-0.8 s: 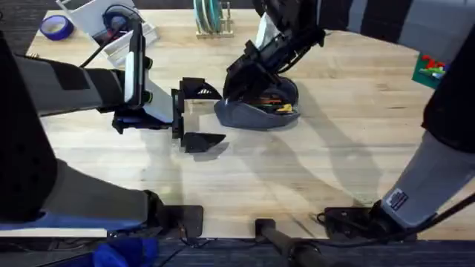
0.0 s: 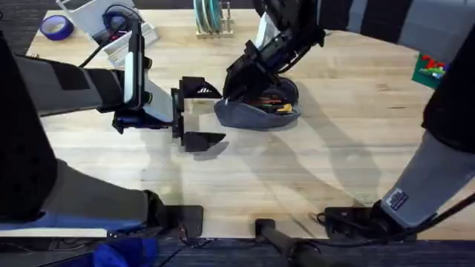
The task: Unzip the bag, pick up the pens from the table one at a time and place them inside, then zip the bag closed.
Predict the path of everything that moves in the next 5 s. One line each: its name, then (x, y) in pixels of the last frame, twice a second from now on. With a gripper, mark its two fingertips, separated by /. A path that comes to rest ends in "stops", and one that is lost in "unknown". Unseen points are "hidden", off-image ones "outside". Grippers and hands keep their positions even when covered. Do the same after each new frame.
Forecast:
left gripper: (222, 97)/(226, 135) (221, 105)/(223, 123) (221, 109)/(221, 116) stops
right gripper: (224, 100)/(227, 102) (226, 102)/(228, 104) (232, 101)/(235, 103) (245, 98)/(248, 100) (255, 98)/(258, 100) (266, 95)/(269, 97) (277, 92)/(280, 94) (288, 93)/(291, 96) (299, 93)/(301, 96) (311, 96)/(313, 99) (324, 99)/(327, 102)

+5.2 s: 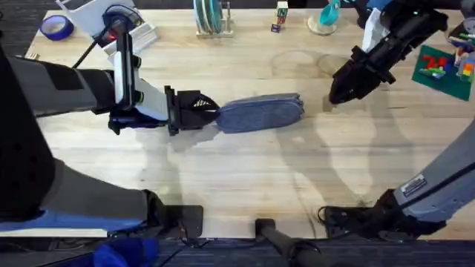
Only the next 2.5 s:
left gripper: (220, 108)/(220, 115) (220, 108)/(219, 115) (218, 96)/(222, 123) (215, 86)/(221, 126) (209, 80)/(216, 123) (203, 74)/(212, 120)
right gripper: (330, 101)/(332, 104) (343, 108)/(346, 110) (335, 101)/(358, 102) (335, 94)/(374, 94) (349, 85)/(394, 84) (363, 76)/(415, 74)

